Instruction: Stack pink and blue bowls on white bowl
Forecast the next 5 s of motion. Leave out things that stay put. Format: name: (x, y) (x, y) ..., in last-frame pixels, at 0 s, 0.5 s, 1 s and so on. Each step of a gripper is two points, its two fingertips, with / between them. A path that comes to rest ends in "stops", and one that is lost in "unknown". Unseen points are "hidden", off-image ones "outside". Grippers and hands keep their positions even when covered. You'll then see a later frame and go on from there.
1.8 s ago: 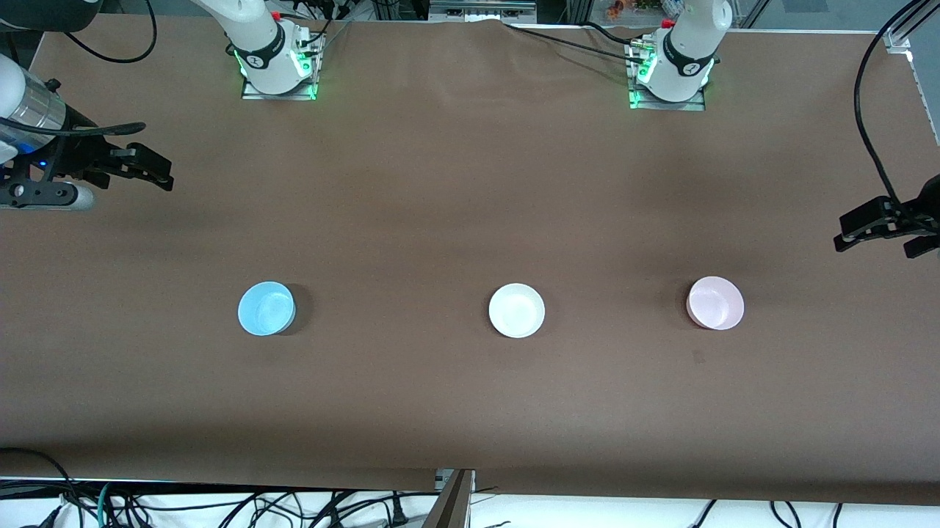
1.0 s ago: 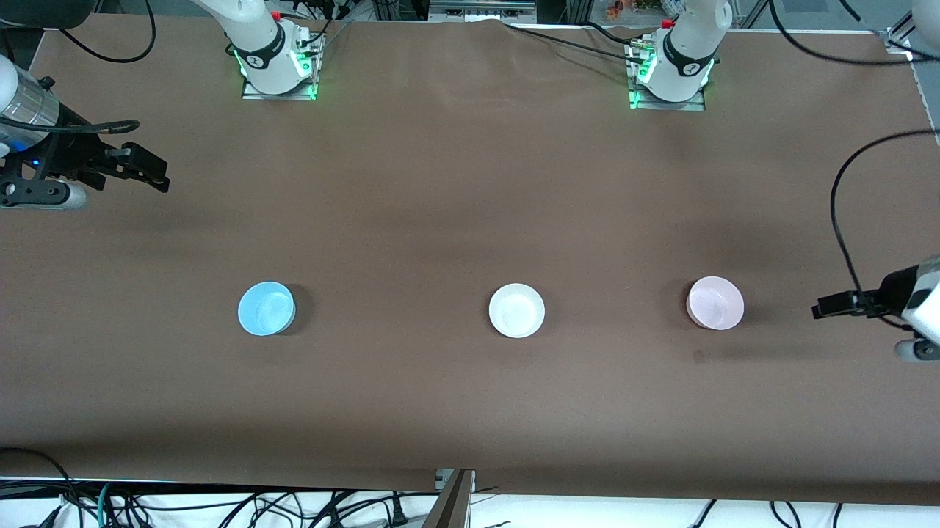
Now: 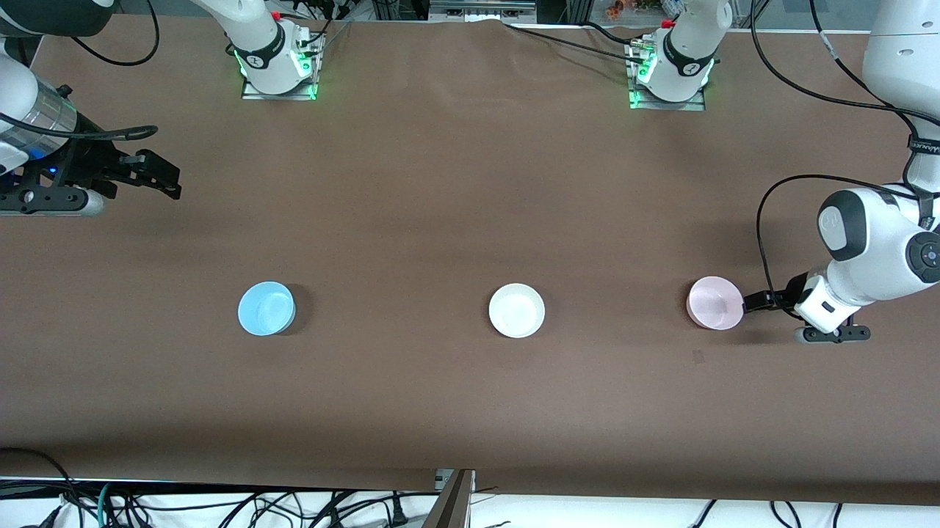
pink bowl: (715, 302) (715, 302) (715, 302) (715, 305) (701, 308) (632, 307) (554, 293) (523, 301) (517, 309) stops
robot's left gripper: (747, 309)/(785, 307) (738, 306)/(777, 306) (729, 304)/(761, 304) (738, 306)/(742, 306) (731, 309)/(732, 309) (660, 305)/(661, 304) (571, 283)/(571, 282) (540, 288)/(541, 288) (537, 297)/(538, 296) stops
robot's right gripper: (117, 194)/(176, 194) (118, 194)/(176, 194) (117, 194)/(176, 195) (117, 194)/(176, 195) (117, 194)/(176, 195) (117, 194)/(176, 195) (118, 195)/(176, 196) (156, 235)/(209, 236) (175, 262)/(225, 263) (203, 305)/(247, 303) (202, 308)/(241, 306)

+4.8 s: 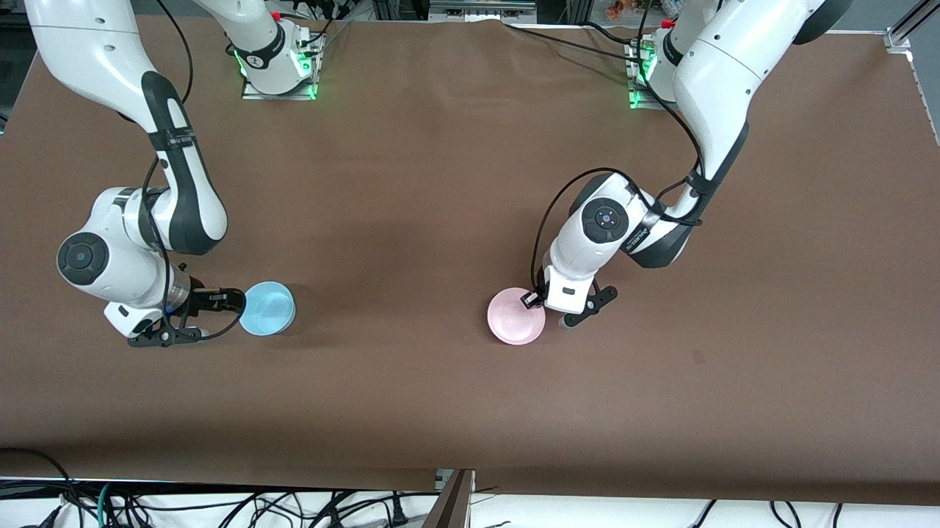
blue bowl: (266, 308) (266, 308) (266, 308) (266, 308) (275, 307) (344, 306) (453, 305) (506, 311) (509, 312) stops
robot's left gripper: (536, 303)/(537, 303) (535, 303)/(535, 302) (527, 312)/(541, 302) (537, 321)/(554, 308) (580, 301)/(602, 287) (725, 237)/(763, 229) (828, 207)/(879, 206) (801, 213)/(856, 213) (799, 216)/(856, 215) stops
robot's right gripper: (197, 312)/(239, 309) (209, 308)/(244, 307) (222, 307)/(247, 306) (232, 307)/(244, 307) (244, 307)/(245, 307) (317, 296)/(318, 297) (441, 288)/(442, 289) (498, 288)/(499, 289) (497, 288)/(498, 289) (495, 293)/(495, 294) (497, 296)/(497, 297)

